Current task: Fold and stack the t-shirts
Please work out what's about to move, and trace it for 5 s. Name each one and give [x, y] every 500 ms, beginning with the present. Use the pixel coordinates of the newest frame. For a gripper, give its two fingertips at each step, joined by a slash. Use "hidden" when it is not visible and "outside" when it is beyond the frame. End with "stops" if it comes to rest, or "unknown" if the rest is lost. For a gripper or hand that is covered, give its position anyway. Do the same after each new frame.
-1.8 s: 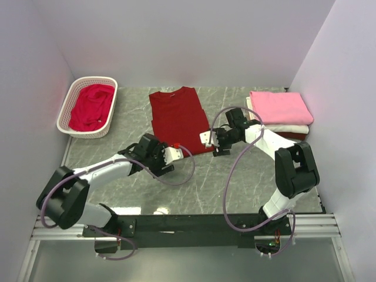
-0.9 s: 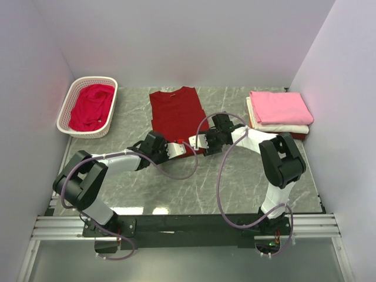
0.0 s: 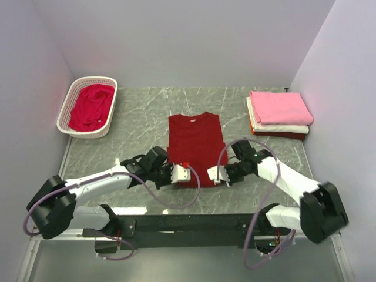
dark red t-shirt: [196, 150] [197, 142] [196, 131] [195, 121] [201, 135] [203, 151] [203, 145] [202, 138] [201, 133] stops
robot's left gripper: [174, 182]/[174, 182] [173, 145]/[173, 145] [171, 125]/[171, 125] [173, 110]/[173, 110] [181, 153]/[181, 153] [182, 188]/[182, 188] [178, 147]/[178, 147] [177, 122]/[177, 122] [173, 115]/[178, 123] [160, 98]/[175, 105] [176, 133]/[185, 134]
robot's right gripper: [224, 180]/[224, 180] [220, 145]/[220, 145] [216, 117]/[216, 117] [216, 111]/[216, 111] [225, 156]/[225, 156] [236, 184]/[236, 184] [231, 147]/[231, 147] [226, 119]/[226, 119] [222, 119]/[227, 111] [223, 119]/[233, 115] [219, 129]/[232, 131]

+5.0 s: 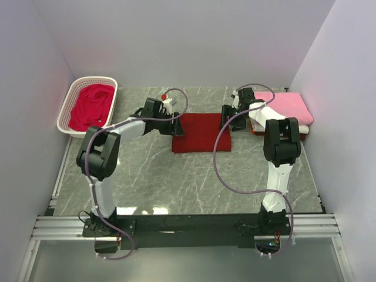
dark red t-shirt: [201, 133] [201, 133] [205, 130] [219, 120] [232, 110] [244, 100] [253, 93] [263, 95] [270, 97] [275, 101] [280, 106]
robot's left gripper: [177, 134]/[185, 134] [178, 136]/[183, 136] [171, 132]/[181, 133] [138, 130]/[154, 135] [136, 134]/[152, 139] stops
robot's right gripper: [219, 129]/[232, 131] [214, 130]/[221, 132] [223, 127]/[223, 127] [240, 105]/[240, 105] [254, 90]/[254, 90] [260, 83]/[260, 83] [271, 76]/[271, 76] [279, 78]/[279, 78] [282, 80]/[282, 80] [293, 86]/[300, 83] [283, 92]/[300, 85]

